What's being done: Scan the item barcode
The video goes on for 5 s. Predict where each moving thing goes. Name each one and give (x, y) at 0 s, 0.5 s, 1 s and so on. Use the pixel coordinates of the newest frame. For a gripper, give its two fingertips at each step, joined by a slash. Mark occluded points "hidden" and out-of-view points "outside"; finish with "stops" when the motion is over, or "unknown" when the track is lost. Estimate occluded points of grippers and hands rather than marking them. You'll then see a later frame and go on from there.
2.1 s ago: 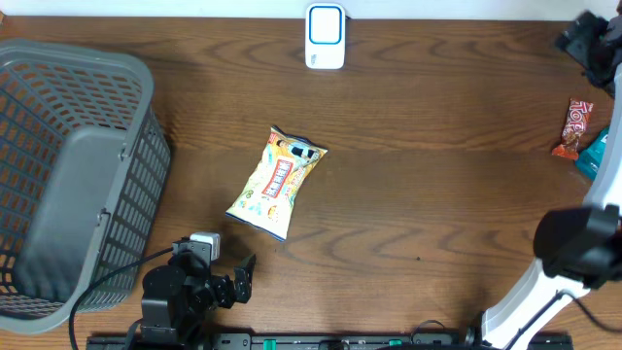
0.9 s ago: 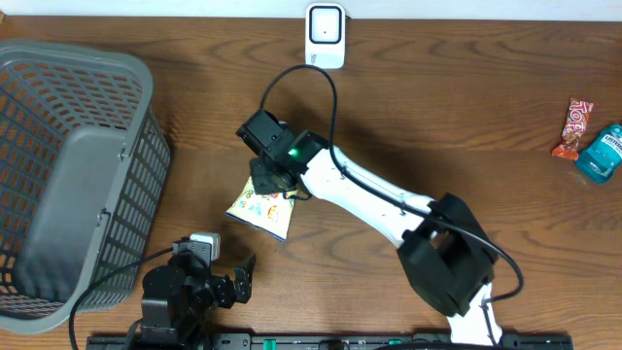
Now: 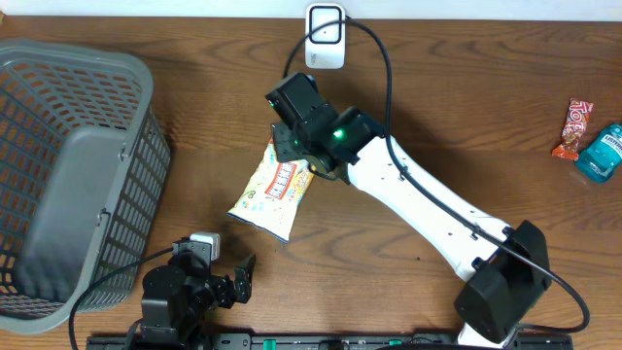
yellow and white snack bag: (278, 184) (289, 192) (308, 192) (331, 189) (338, 186) (342, 180) (342, 179) (345, 176) (346, 174) (349, 175) (356, 182)
robot's right gripper: (283, 136)/(290, 135) (284, 179)/(284, 179) (335, 179)/(335, 179) (279, 166)/(279, 166) (288, 213)/(288, 213) (313, 216)/(313, 216) (289, 172)/(293, 170) (318, 210)/(318, 210) (305, 187)/(335, 173) (325, 171)/(363, 154) (333, 178)/(372, 158)

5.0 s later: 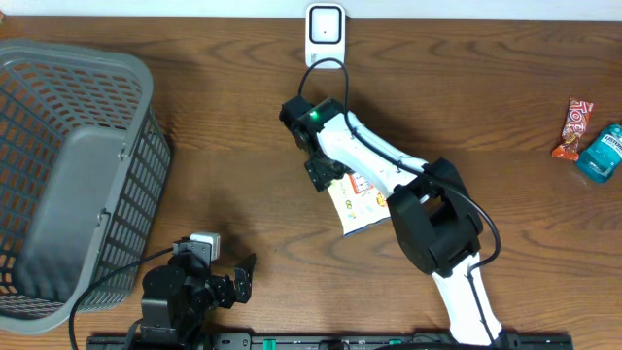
yellow and white snack bag: (356, 182) (357, 181) (362, 177) (363, 175) (336, 179) (319, 176) (322, 166) (342, 163) (351, 162) (363, 142) (332, 111)
robot's right gripper: (333, 179)/(371, 159) (320, 176)/(361, 159) (332, 191)/(370, 177) (355, 189)/(356, 189) (328, 199)/(328, 199) (314, 187)/(314, 187) (318, 176)/(318, 176) (336, 164)/(336, 165) (340, 163)/(340, 164) (356, 159)/(356, 159) (328, 140)/(328, 140)

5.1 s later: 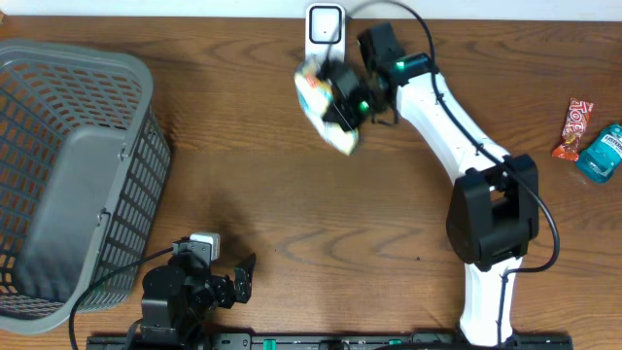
yellow and white snack bag: (326, 105) (315, 61) (305, 17) (395, 44) (510, 90) (564, 114) stops
red candy bar: (574, 128) (574, 128) (574, 128) (574, 128) (574, 128) (592, 126) stops
robot's right gripper: (325, 111)/(325, 110) (314, 24)/(314, 24) (306, 16)/(307, 16) (371, 25)/(371, 24) (509, 87)/(509, 87) (545, 109)/(580, 117) outside outside outside (585, 207)/outside (505, 190)/(578, 194)

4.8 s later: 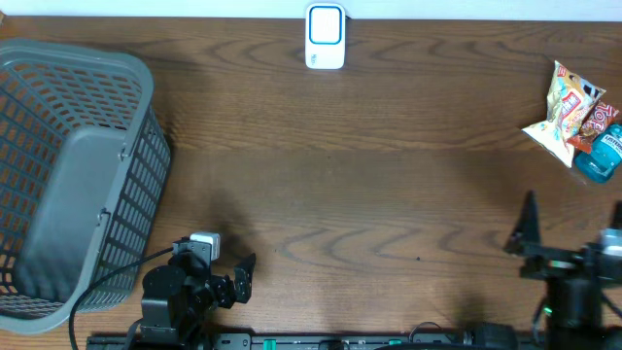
robot's left gripper: (209, 249)/(253, 257) (209, 249)/(253, 257) (209, 249)/(253, 257) (209, 249)/(253, 257) (209, 249)/(253, 257) (209, 249)/(253, 257) (208, 241)/(252, 250) (179, 189)/(232, 198) (170, 196)/(223, 200) stops
robot's right gripper: (531, 190)/(614, 199) (493, 191)/(561, 195) (485, 188)/(550, 191) (463, 192)/(520, 192) (457, 197)/(513, 197) stops

